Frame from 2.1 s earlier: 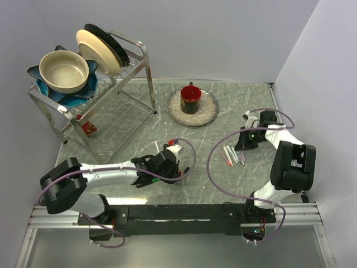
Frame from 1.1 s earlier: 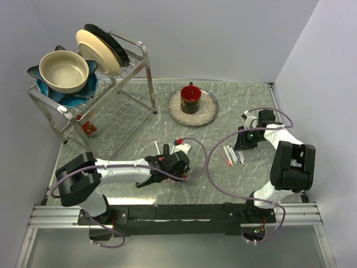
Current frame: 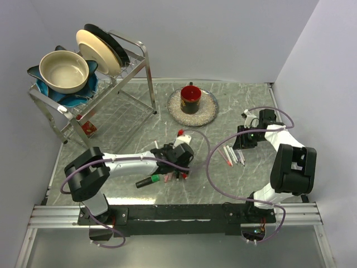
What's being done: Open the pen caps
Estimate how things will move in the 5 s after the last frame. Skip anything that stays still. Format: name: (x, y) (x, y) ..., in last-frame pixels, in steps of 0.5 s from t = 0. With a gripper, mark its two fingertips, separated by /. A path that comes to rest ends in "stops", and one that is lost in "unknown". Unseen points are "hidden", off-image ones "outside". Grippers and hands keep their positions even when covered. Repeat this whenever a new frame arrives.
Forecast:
black orange-tipped highlighter: (166, 152) hidden (166, 152) (166, 152) (167, 149) (180, 140) (198, 136) (211, 137) (212, 137) (217, 133) (219, 131)
orange highlighter cap: hidden hidden (166, 161) (165, 161) (166, 158) (178, 149) (196, 146) (208, 148) (211, 147) (216, 144) (218, 141)
robot's left gripper: (173, 160)/(184, 164) (164, 141)/(173, 142) (161, 147)/(170, 148) (163, 148)/(170, 149) (165, 146)/(170, 147) (180, 130)/(185, 130) (201, 131)/(205, 132) (211, 132)/(215, 132) (211, 131)/(215, 131) (203, 131)/(215, 132) (210, 146)/(221, 148)
robot's right gripper: (233, 148)/(237, 148) (232, 147)/(236, 147) (232, 147)/(236, 147) (232, 147)/(236, 147) (232, 146)/(236, 146) (226, 146)/(229, 145) (213, 146)/(215, 144) (208, 140)/(212, 138) (210, 138)/(211, 138) (215, 135)/(216, 135) (218, 132)/(219, 132)

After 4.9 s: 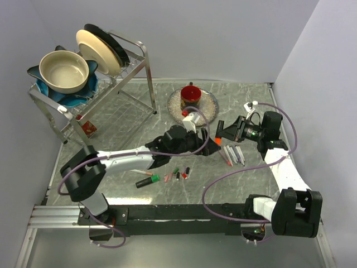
black orange-tipped highlighter: (219, 131) (219, 131) (219, 131) (221, 134) (224, 139) (225, 140) (225, 140) (225, 135) (232, 123) (239, 133) (243, 143)
orange highlighter cap: (218, 141) (218, 141) hidden hidden (222, 150) (222, 151) hidden hidden hidden hidden hidden
robot's left gripper: (209, 145)/(220, 147) (214, 145)/(224, 146) (219, 144)/(222, 144) (222, 148)/(226, 149) (210, 148)/(217, 149) (221, 148)/(222, 150) (227, 153)/(229, 154) (229, 151)/(229, 151) (210, 177)/(210, 178) (191, 166)/(192, 166) (178, 163)/(181, 163)
robot's right gripper: (218, 133)/(219, 133) (217, 133)/(218, 133) (217, 133)/(218, 133) (217, 134)/(218, 134) (217, 136)/(217, 136) (217, 138)/(217, 138) (217, 138)/(217, 138) (218, 133)/(219, 133) (229, 112)/(229, 112) (234, 126)/(235, 126) (237, 141)/(239, 141)

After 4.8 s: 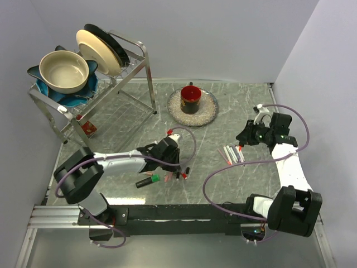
black orange-tipped highlighter: (243, 141) (243, 145) (239, 149) (234, 153) (228, 155) stops
white pen with blue tip: hidden hidden hidden hidden (173, 150) (173, 150) (173, 149) (177, 147) (191, 140) (201, 140) (204, 140)
blue pen cap: hidden hidden hidden hidden hidden hidden hidden (182, 137) (192, 129) (201, 129) (204, 128)
thin pink pen: (224, 157) (224, 157) (224, 157) (223, 158) (218, 160) (208, 163) (204, 164) (201, 165) stops
slim white pen: (228, 156) (228, 156) (228, 156) (226, 156) (221, 158) (213, 160) stops
robot's left gripper: (177, 167)/(179, 168) (178, 162)/(181, 163) (175, 160)/(183, 162) (168, 150)/(182, 153) (163, 145)/(178, 147) (171, 144)/(180, 147) (172, 147)/(174, 148) (175, 148)/(175, 148) (191, 137)/(191, 137) (206, 137)/(206, 137) (204, 136)/(209, 136)
robot's right gripper: (237, 137)/(239, 137) (237, 143)/(239, 142) (236, 145)/(238, 145) (230, 149)/(232, 148) (230, 149)/(235, 148) (229, 140)/(233, 139) (227, 141)/(231, 139) (221, 145)/(225, 142) (206, 152)/(213, 144) (202, 145)/(207, 141) (202, 143)/(202, 143)

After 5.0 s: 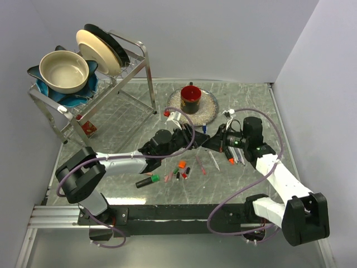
white pen with blue tip: (204, 140) (203, 142) (202, 144) (200, 143) hidden hidden (220, 156) stops
blue pen cap: (204, 128) (203, 131) (203, 133) hidden hidden (167, 155) (170, 165) (174, 167) stops
white pen with red tip: hidden hidden (157, 150) (157, 150) (157, 150) (157, 150) hidden hidden (157, 150) (159, 149) (177, 142)
red pen cap: hidden hidden (160, 159) (160, 159) (160, 159) (160, 159) hidden hidden (160, 159) (159, 158) (175, 152)
robot's left gripper: (204, 136)/(209, 136) (200, 131)/(205, 131) (203, 130)/(203, 130) (174, 54)/(175, 54) (175, 119)/(176, 119) (168, 152)/(168, 152) (170, 163)/(172, 163) (166, 162)/(174, 163) (154, 149)/(164, 150) (158, 149)/(160, 149) (174, 144)/(174, 144)
robot's right gripper: (202, 143)/(202, 143) (202, 147)/(202, 147) (201, 148)/(202, 148) (198, 148)/(198, 148) (216, 145)/(216, 145) (220, 156)/(221, 156) (218, 158)/(223, 155) (218, 155)/(223, 152) (218, 153)/(223, 150) (218, 153)/(222, 150) (212, 152)/(215, 149)

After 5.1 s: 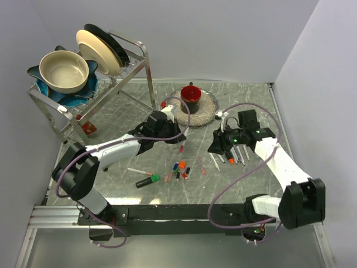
white pen with red tip: (185, 139) (200, 142) (209, 143) (215, 142) (219, 140) (220, 139) (235, 134) (245, 134) (238, 146) (235, 153) (236, 153)
red pen cap: (181, 149) (196, 153) (205, 154) (211, 153) (214, 152) hidden hidden hidden hidden hidden (168, 166)
robot's left gripper: (185, 138)/(185, 138) (200, 142)/(200, 142) (209, 143)/(210, 143) (212, 143)/(216, 144) (212, 147)/(217, 149) (216, 154)/(219, 155) (217, 157)/(217, 157) (191, 176)/(191, 176) (170, 163)/(172, 163) (165, 163)/(167, 163) (164, 165)/(168, 165)
robot's right gripper: (208, 150)/(211, 146) (207, 139)/(213, 138) (208, 134)/(212, 135) (210, 135)/(210, 135) (217, 131)/(217, 131) (217, 131)/(218, 131) (226, 131)/(226, 131) (248, 125)/(249, 125) (235, 140)/(236, 141) (232, 145)/(233, 145) (234, 147)/(236, 147)

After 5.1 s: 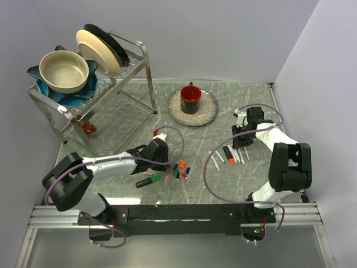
white pen with peach cap: (139, 171) (139, 171) (139, 171) (139, 171) (140, 171) (141, 168) (149, 161) (163, 151) (192, 150) (206, 149) (212, 148)
robot's left gripper: (164, 166)/(168, 166) (154, 162)/(167, 161) (137, 177)/(147, 167) (139, 171)/(145, 165) (138, 172)/(144, 167) (141, 168)/(143, 167) (145, 162)/(145, 162) (161, 147)/(161, 147) (192, 151)/(192, 151) (207, 148)/(207, 148) (212, 148)/(213, 148)
robot's right gripper: (233, 148)/(236, 147) (232, 143)/(237, 142) (230, 139)/(235, 138) (230, 139)/(235, 138) (230, 139)/(234, 138) (230, 138)/(235, 137) (231, 137)/(235, 136) (229, 137)/(233, 136) (216, 140)/(221, 136) (211, 137)/(216, 135) (210, 138)/(210, 138)

